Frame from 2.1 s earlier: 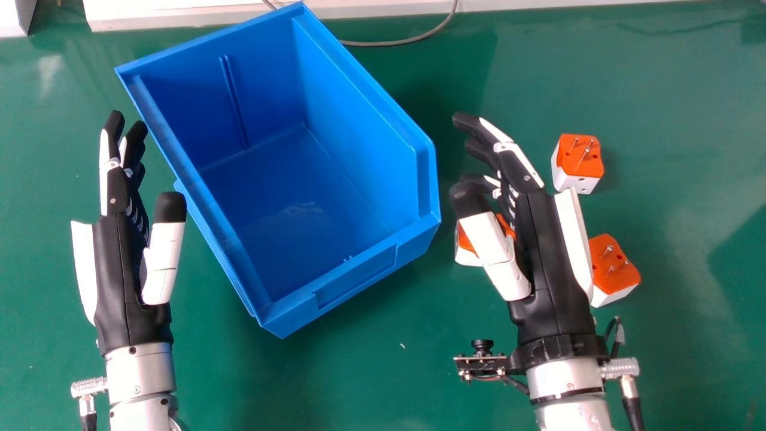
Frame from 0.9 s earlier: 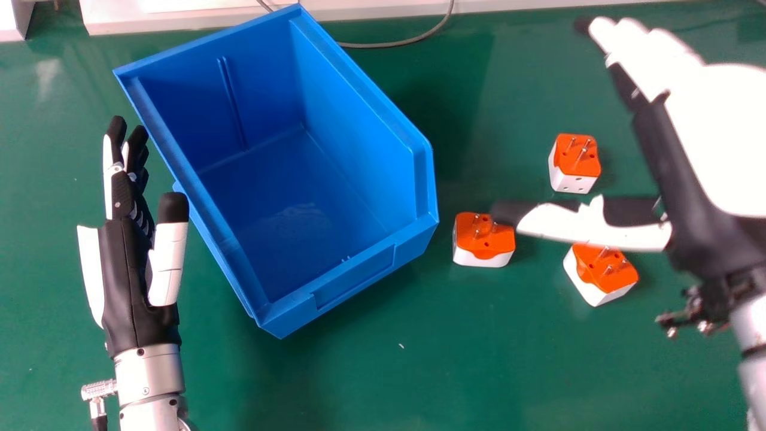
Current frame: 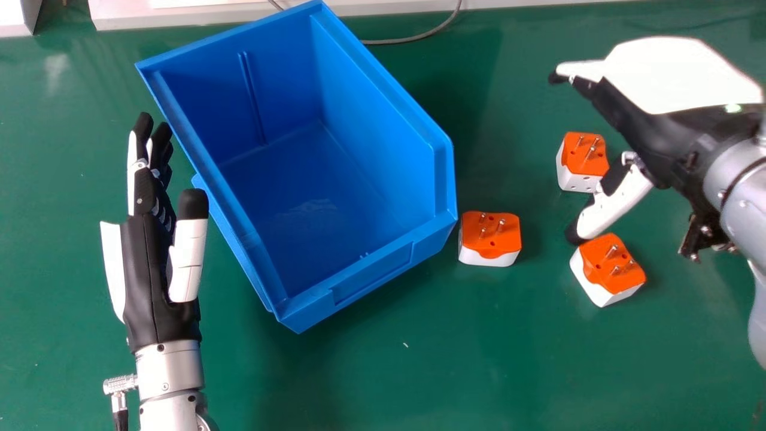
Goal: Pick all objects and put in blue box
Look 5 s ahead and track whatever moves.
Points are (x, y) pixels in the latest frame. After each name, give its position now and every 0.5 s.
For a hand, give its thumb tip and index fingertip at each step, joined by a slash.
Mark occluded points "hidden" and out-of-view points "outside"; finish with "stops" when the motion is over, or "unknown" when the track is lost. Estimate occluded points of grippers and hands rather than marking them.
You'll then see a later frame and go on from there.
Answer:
orange and white plug adapter: (583, 160) (583, 160) (583, 160) (583, 160) (583, 160) (590, 166) (591, 176) (588, 182) (586, 188) (585, 190) (585, 195)
right robot hand: (571, 237)/(552, 79) (574, 259)/(542, 126) (591, 198)/(570, 75) (594, 205)/(564, 93) (603, 226)/(561, 127) (615, 238)/(563, 139) (624, 235)/(572, 136) (617, 234)/(566, 140) (613, 234)/(563, 146) (609, 232)/(559, 147) (599, 233)/(560, 162)

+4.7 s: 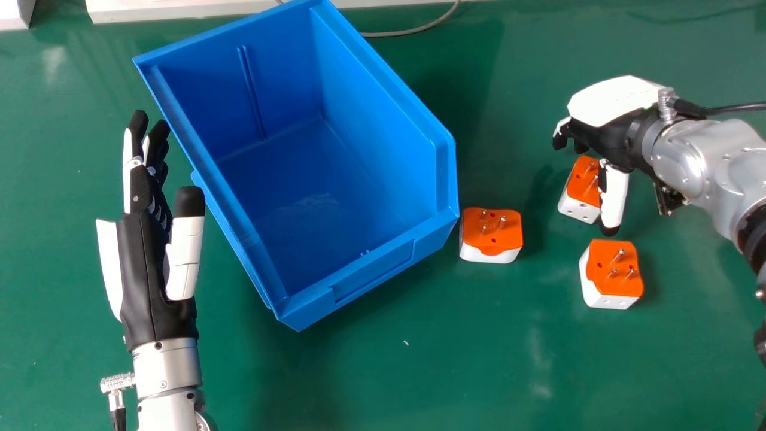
orange and white plug adapter: (585, 190) (585, 198) (597, 196) (594, 187) (572, 142) (568, 101) (528, 49) (425, 42) (352, 104) (364, 171) (375, 181)
right robot hand: (608, 231)/(558, 146) (592, 235)/(561, 172) (599, 230)/(571, 173) (594, 221)/(565, 165) (572, 177)/(554, 115) (560, 140)/(554, 70) (516, 98)/(509, 17) (418, 96)/(398, 5) (356, 154)/(314, 73) (373, 216)/(323, 153) (383, 225)/(335, 166)

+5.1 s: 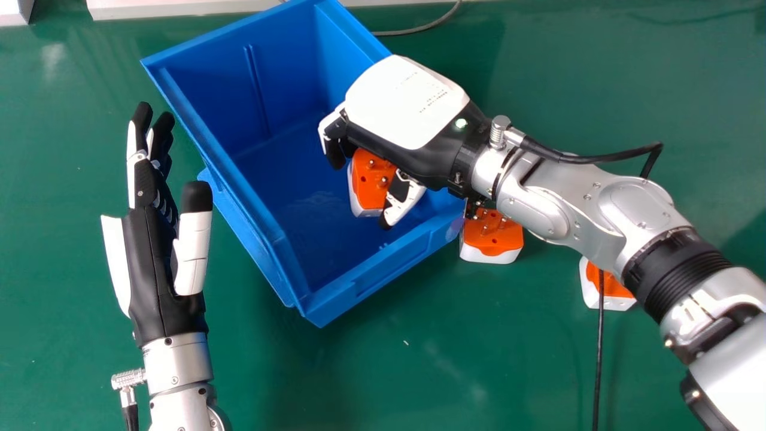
orange and white plug adapter: (376, 181) (377, 178) (368, 192) (353, 215) (353, 216) (352, 219) stops
right robot hand: (384, 224)/(336, 165) (387, 219)/(339, 164) (393, 215)/(324, 144) (397, 208)/(303, 86) (399, 194)/(348, 22) (433, 202)/(508, 2) (477, 241)/(540, 27) (495, 287)/(517, 107) (496, 302)/(504, 149) (473, 314)/(475, 171) (461, 310)/(460, 177)

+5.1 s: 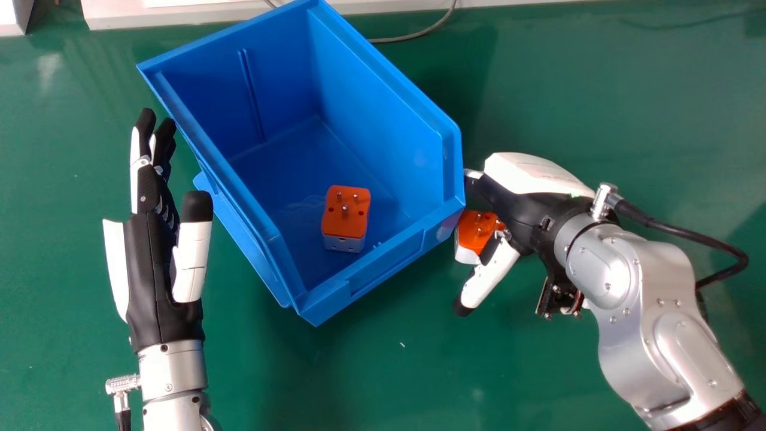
orange and white plug adapter: (486, 238) (494, 289) (491, 281) (487, 273) (490, 253) (504, 216) (516, 182) (484, 157) (423, 136) (362, 114) (340, 132)
right robot hand: (460, 309)/(458, 177) (474, 305)/(472, 201) (473, 299)/(472, 210) (472, 293)/(472, 220) (479, 275)/(480, 211) (498, 239)/(500, 176) (511, 208)/(518, 142) (479, 185)/(485, 113) (421, 167)/(418, 89) (362, 149)/(352, 65) (343, 165)/(327, 86)

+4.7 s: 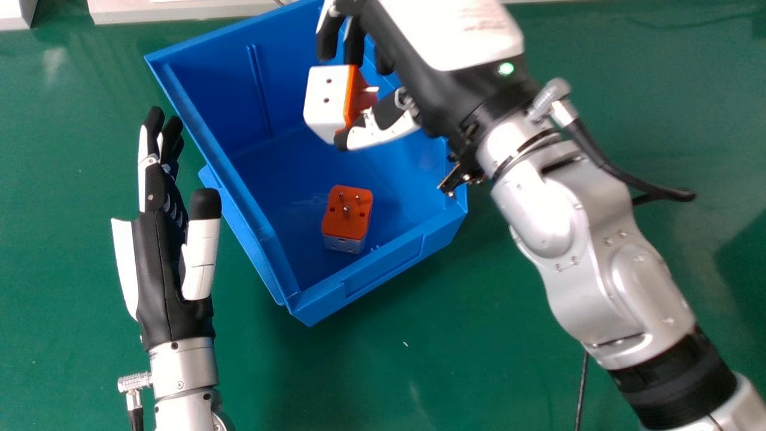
orange and white plug adapter: (346, 220) (356, 219) (365, 218) (371, 218) (386, 212) (397, 210) stops
orange and white plug adapter: (337, 105) (342, 149) (346, 193) (347, 217) (351, 225) (357, 231) stops
blue plastic bin: (309, 162) (313, 161) (318, 160) (321, 159) (325, 161) (329, 164) stops
left robot hand: (206, 193)/(157, 110) (208, 191)/(159, 107) (210, 189)/(160, 105) (213, 188)/(162, 103) (215, 190)/(166, 105) (218, 191)/(169, 106) stops
right robot hand: (339, 141)/(326, 55) (346, 181)/(327, 106) (353, 221)/(329, 157) (357, 245)/(330, 186) (381, 247)/(335, 169) (373, 251)/(310, 109) (413, 229)/(410, 60) (468, 200)/(545, 17) (518, 249)/(612, 53) (531, 322)/(596, 152) (536, 368)/(573, 223)

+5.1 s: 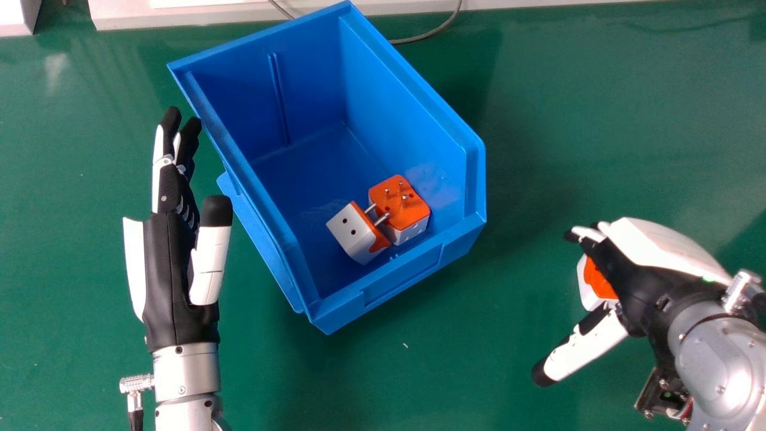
orange and white plug adapter: (608, 277) (614, 280) (613, 282) (611, 292) (610, 300) (614, 316) (622, 330) (620, 335) (624, 336) (627, 340) (630, 343)
right robot hand: (537, 377)/(567, 236) (555, 378)/(576, 239) (563, 362)/(576, 226) (568, 354)/(570, 233) (570, 351)/(567, 242) (567, 340)/(571, 261) (573, 341)/(578, 279) (567, 336)/(574, 281) (586, 352)/(588, 289) (587, 375)/(591, 255) (589, 394)/(595, 229)

